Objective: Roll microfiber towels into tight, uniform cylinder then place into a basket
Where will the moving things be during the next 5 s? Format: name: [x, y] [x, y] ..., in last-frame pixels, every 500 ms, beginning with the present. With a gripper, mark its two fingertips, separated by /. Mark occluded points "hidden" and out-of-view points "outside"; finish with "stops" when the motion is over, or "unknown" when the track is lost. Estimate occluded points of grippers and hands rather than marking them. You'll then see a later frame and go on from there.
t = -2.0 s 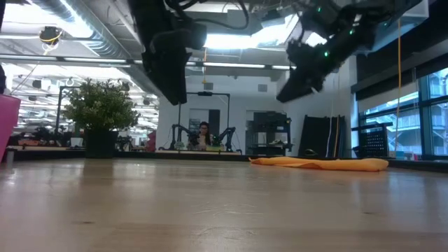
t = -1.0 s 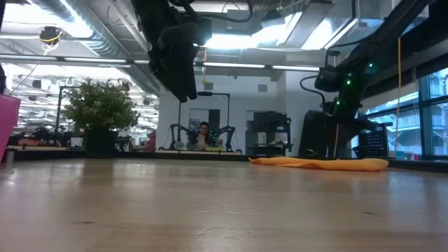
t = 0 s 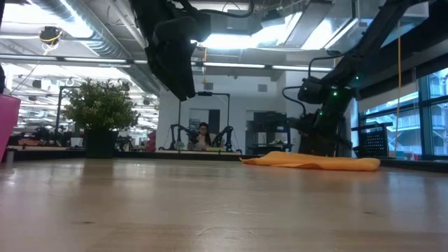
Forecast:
orange microfiber towel: [311, 162] [304, 163] [297, 165] [290, 167] [290, 167] [290, 167] [290, 167] [290, 167] [288, 167] [274, 167] [269, 164]
robot's left gripper: [184, 99]/[192, 96] [184, 105]/[196, 101] [189, 124]/[206, 118] [194, 145]/[213, 135] [184, 152]/[204, 144] [193, 165]/[213, 157] [194, 168]/[204, 165] [195, 168]/[196, 168] [193, 163]/[193, 163] [178, 165]/[178, 165] [181, 128]/[181, 128]
robot's right gripper: [302, 162]/[312, 165] [283, 161]/[292, 165] [266, 139]/[273, 145] [266, 96]/[271, 103] [266, 90]/[270, 97] [266, 90]/[270, 97] [266, 89]/[270, 97] [265, 89]/[269, 96] [257, 76]/[260, 83] [261, 72]/[258, 77] [265, 116]/[265, 117]

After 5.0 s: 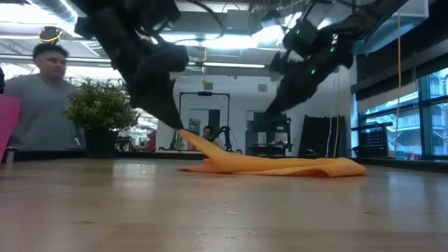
orange microfiber towel: [269, 164] [266, 164] [265, 164] [265, 164] [261, 162] [248, 151] [239, 124] [246, 108] [239, 95] [236, 93] [240, 98]
robot's left gripper: [181, 128]/[181, 128] [178, 123]/[178, 123] [177, 124]/[177, 124] [176, 124]/[176, 124] [176, 124]/[176, 124] [173, 104]/[173, 104] [178, 49]/[178, 49] [188, 25]/[188, 25] [196, 10]/[196, 10] [197, 4]/[197, 4] [193, 13]/[193, 13]
robot's right gripper: [265, 116]/[265, 117] [247, 141]/[249, 141] [245, 155]/[248, 154] [246, 160]/[248, 160] [247, 163]/[247, 163] [246, 125]/[247, 125] [266, 65]/[266, 65] [278, 31]/[278, 31] [280, 20]/[280, 20] [284, 29]/[284, 29] [282, 28]/[282, 28]

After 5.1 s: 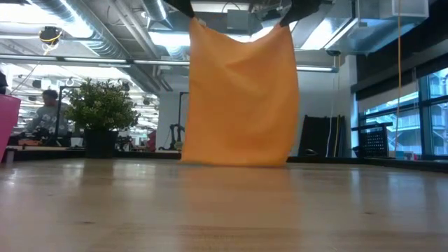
orange microfiber towel: [241, 99] [239, 94] [233, 102] [233, 116] [238, 135] [234, 144] [234, 149] [232, 155] stops
robot's left gripper: [192, 15]/[192, 15] [192, 17]/[192, 17] [185, 14]/[185, 14] [168, 42]/[168, 42] [148, 80]/[148, 80] [148, 100]/[148, 100] [156, 108]/[156, 108] [160, 127]/[160, 127] [163, 125]/[163, 125] [160, 131]/[160, 131] [157, 140]/[157, 140]
robot's right gripper: [281, 27]/[281, 27] [285, 31]/[285, 31] [295, 68]/[295, 68] [306, 90]/[306, 90] [330, 121]/[330, 121] [313, 117]/[313, 117] [296, 115]/[296, 115] [277, 126]/[277, 126] [271, 133]/[271, 133] [265, 135]/[265, 135] [265, 135]/[265, 134]

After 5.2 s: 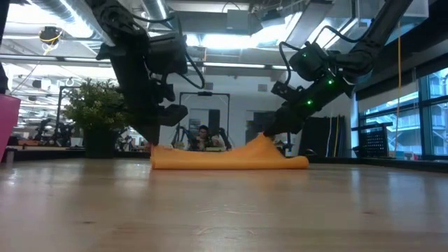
orange microfiber towel: [230, 158] [230, 160] [230, 161] [230, 162] [223, 163] [214, 164] [210, 165] [208, 165] [213, 166] [219, 166] [225, 167]
robot's left gripper: [157, 144]/[157, 144] [155, 145]/[157, 145] [161, 140]/[166, 141] [175, 166]/[180, 167] [175, 172]/[180, 173] [189, 159]/[195, 159] [169, 150]/[174, 151] [164, 166]/[169, 167] [185, 171]/[191, 170] [193, 135]/[198, 133] [193, 107]/[197, 105]
robot's right gripper: [264, 135]/[265, 134] [262, 135]/[265, 132] [262, 139]/[262, 137] [275, 155]/[274, 155] [272, 169]/[273, 166] [268, 158]/[271, 155] [263, 137]/[260, 141] [259, 162]/[258, 161] [260, 162]/[261, 160] [265, 136]/[261, 133] [316, 146]/[292, 140]

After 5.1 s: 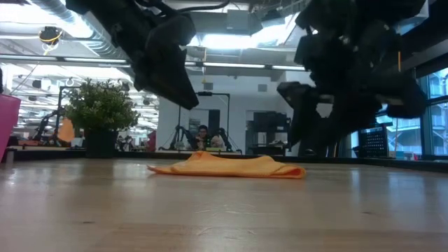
orange microfiber towel: [226, 167] [224, 167] [222, 166] [222, 161] [229, 154] [234, 149] [236, 148] [237, 146] [235, 147] [234, 149] [233, 150]
robot's left gripper: [193, 107]/[197, 104] [192, 104]/[196, 102] [192, 104]/[196, 101] [192, 104]/[196, 102] [192, 104]/[196, 101] [192, 104]/[196, 101] [188, 120]/[192, 119] [182, 148]/[187, 148] stops
robot's right gripper: [316, 149]/[292, 143] [303, 180]/[283, 168] [291, 175]/[285, 171] [272, 150]/[272, 150] [257, 134]/[257, 134] [262, 134]/[262, 134] [260, 128]/[260, 128] [257, 124]/[257, 124] [257, 124]/[257, 124] [248, 117]/[249, 117] [249, 132]/[249, 132]

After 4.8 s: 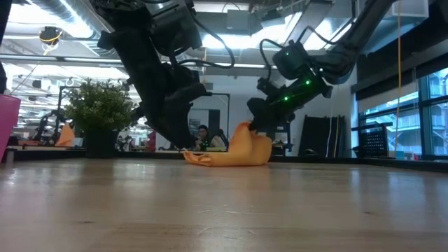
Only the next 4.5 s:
orange microfiber towel: [234, 150] [230, 148] [221, 140] [221, 144] [223, 150] [224, 153] [224, 155] [225, 157] stops
robot's left gripper: [184, 147]/[189, 146] [183, 147]/[188, 147] [182, 143]/[187, 143] [182, 130]/[187, 129] [181, 130]/[186, 130] [181, 131]/[186, 130] [181, 131]/[186, 130] [190, 138]/[195, 138] [190, 158]/[195, 158] [179, 169]/[182, 170]
robot's right gripper: [249, 128]/[250, 128] [235, 123]/[236, 123] [227, 98]/[227, 98] [237, 129]/[237, 129] [241, 127]/[241, 127] [249, 142]/[250, 142] [250, 143]/[257, 143] [249, 138]/[253, 145] [255, 163]/[257, 166] [271, 165]/[268, 176]

